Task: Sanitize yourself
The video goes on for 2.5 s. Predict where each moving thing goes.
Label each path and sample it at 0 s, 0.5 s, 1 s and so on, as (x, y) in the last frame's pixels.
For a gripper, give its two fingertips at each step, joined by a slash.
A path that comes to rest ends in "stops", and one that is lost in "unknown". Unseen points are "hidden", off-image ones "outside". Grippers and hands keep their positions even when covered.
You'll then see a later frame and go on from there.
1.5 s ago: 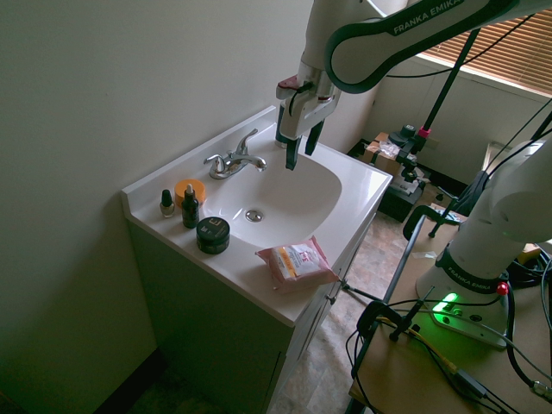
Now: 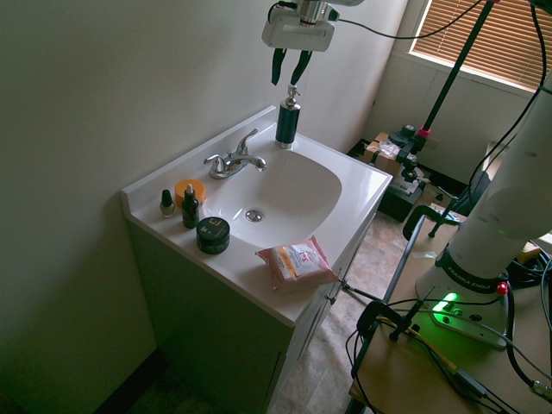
robot gripper: (274, 84)/(292, 84) (287, 82)/(297, 83) (290, 82)/(292, 83) (292, 86)/(294, 86) (296, 89)/(298, 89) (299, 91)/(302, 92)

